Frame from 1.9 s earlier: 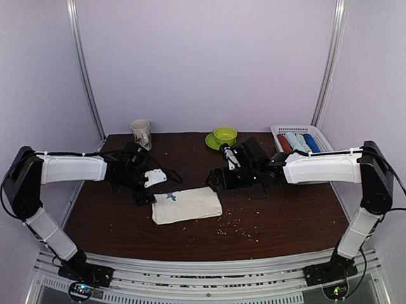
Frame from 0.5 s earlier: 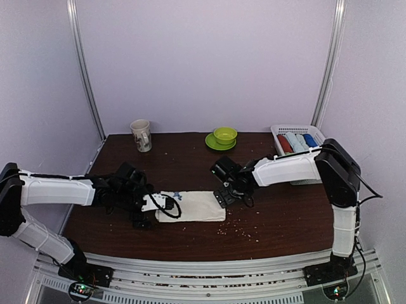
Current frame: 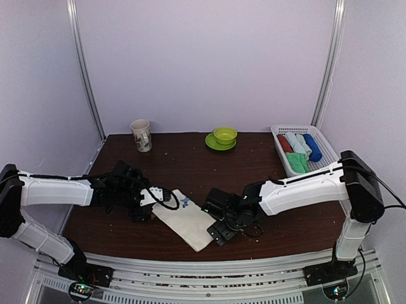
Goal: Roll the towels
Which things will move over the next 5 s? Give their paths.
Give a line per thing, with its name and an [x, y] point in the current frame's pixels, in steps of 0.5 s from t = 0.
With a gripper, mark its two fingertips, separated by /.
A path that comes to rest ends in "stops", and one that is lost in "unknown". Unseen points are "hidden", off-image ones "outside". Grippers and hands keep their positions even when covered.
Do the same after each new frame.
white towel with blue motif: [188, 220] [188, 220] [188, 220] [196, 206] [205, 200] [206, 199] [206, 199] [206, 199] [206, 199] [206, 200] [204, 204]
left gripper: [147, 221]/[154, 217] [131, 204]/[140, 196] [131, 203]/[140, 196] [133, 198]/[143, 190] [141, 180]/[151, 172] [150, 198]/[160, 190] [172, 218]/[178, 206] [187, 226]/[191, 212] [193, 224]/[195, 215] [190, 225]/[192, 220] [187, 227]/[190, 223]
right gripper: [218, 244]/[209, 232] [186, 204]/[180, 193] [183, 207]/[175, 194] [199, 195]/[193, 182] [215, 189]/[209, 176] [240, 180]/[233, 164] [246, 194]/[236, 176] [251, 202]/[240, 183] [255, 202]/[243, 181] [253, 216]/[240, 196] [230, 229]/[231, 209]

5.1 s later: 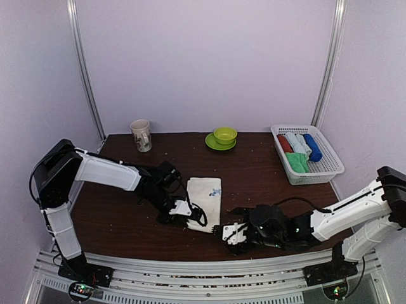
left gripper: [187, 227]/[189, 224] [180, 230]/[183, 226] [177, 231]/[181, 222] [171, 231]/[180, 212] [164, 229]/[176, 215] [172, 230]/[178, 214] [181, 236]/[181, 218] [186, 241]/[186, 226] [191, 237]/[188, 223] [190, 230]/[188, 217] [190, 224]/[188, 215]
right gripper: [225, 231]/[229, 212] [209, 235]/[213, 220] [205, 236]/[209, 224] [207, 237]/[214, 228] [208, 233]/[213, 228] [207, 230]/[211, 225] [205, 228]/[209, 224] [205, 226]/[209, 224] [206, 226]/[210, 224] [207, 226]/[211, 223] [209, 224]/[212, 222]

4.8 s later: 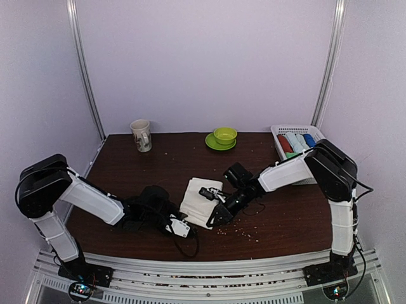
left gripper: [190, 225]/[188, 215] [189, 222]/[188, 214] [187, 225]/[189, 218] [185, 225]/[189, 220] [183, 226]/[186, 222] [181, 227]/[184, 223] [180, 226]/[184, 220] [174, 218]/[182, 199] [163, 225]/[172, 213] [167, 228]/[170, 211] [175, 231]/[175, 212]
right gripper: [207, 225]/[211, 223] [212, 221]/[215, 219] [227, 216]/[235, 218] [228, 233]/[231, 212] [213, 236]/[215, 216] [203, 234]/[206, 218] [202, 233]/[206, 222] [204, 233]/[209, 225] [202, 226]/[208, 221] [198, 224]/[204, 223] [199, 226]/[205, 225]

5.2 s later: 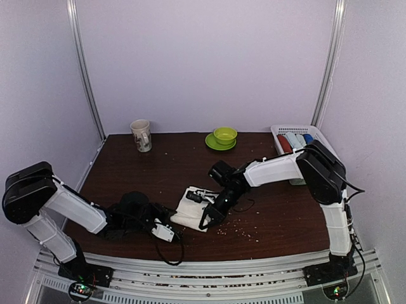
white towel with blue motif: [195, 210] [196, 210] [197, 210] [200, 211] [201, 211] [203, 211] [204, 211] [203, 212] [201, 212] stops
left gripper: [178, 232]/[177, 212] [179, 231]/[179, 213] [181, 232]/[182, 215] [187, 230]/[184, 218] [186, 227]/[187, 219] [185, 228]/[187, 220] [185, 228]/[187, 219] [183, 229]/[187, 219] [180, 232]/[186, 219] [170, 231]/[180, 219] [170, 230]/[178, 216]
right gripper: [200, 227]/[206, 226] [201, 229]/[207, 227] [201, 229]/[208, 227] [204, 229]/[210, 227] [218, 220]/[225, 220] [222, 224]/[228, 218] [212, 232]/[215, 218] [204, 230]/[208, 217] [202, 230]/[207, 218] [203, 229]/[208, 221] [203, 227]/[208, 223]

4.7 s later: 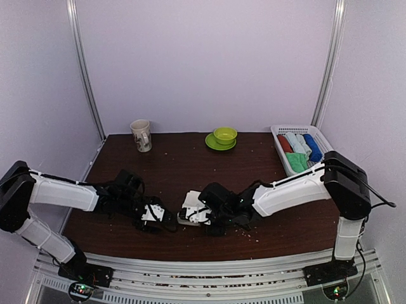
white towel with blue motif: [200, 210] [199, 211] [198, 212] [199, 212] [202, 212] [204, 213] [206, 214] stops
left gripper: [164, 231]/[176, 219] [174, 229]/[180, 214] [184, 227]/[184, 209] [189, 225]/[187, 215] [187, 227]/[191, 219] [188, 227]/[192, 220] [190, 227]/[193, 220] [191, 227]/[194, 221] [186, 223]/[190, 213] [180, 219]/[185, 205] [174, 216]/[180, 196]

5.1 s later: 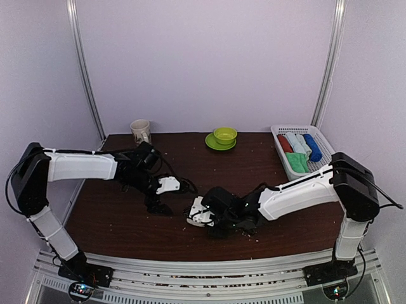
white towel with blue motif: [207, 213] [208, 213] [209, 212] [210, 212] [212, 212] [213, 214] [214, 215] [215, 215] [215, 215] [214, 214] [211, 213]
left gripper: [173, 215]/[179, 194] [183, 219]/[186, 201] [193, 223]/[193, 207] [198, 222]/[197, 208] [199, 223]/[200, 213] [197, 223]/[200, 217] [198, 222]/[202, 218] [200, 222]/[203, 218] [199, 222]/[203, 218] [197, 223]/[202, 216] [186, 220]/[193, 206]
right gripper: [206, 229]/[213, 222] [206, 224]/[212, 220] [205, 220]/[212, 219] [206, 219]/[212, 218] [209, 219]/[215, 218] [231, 212]/[239, 213] [242, 227]/[247, 213] [225, 236]/[229, 217] [212, 227]/[217, 214] [211, 225]/[216, 213] [209, 227]/[215, 219]

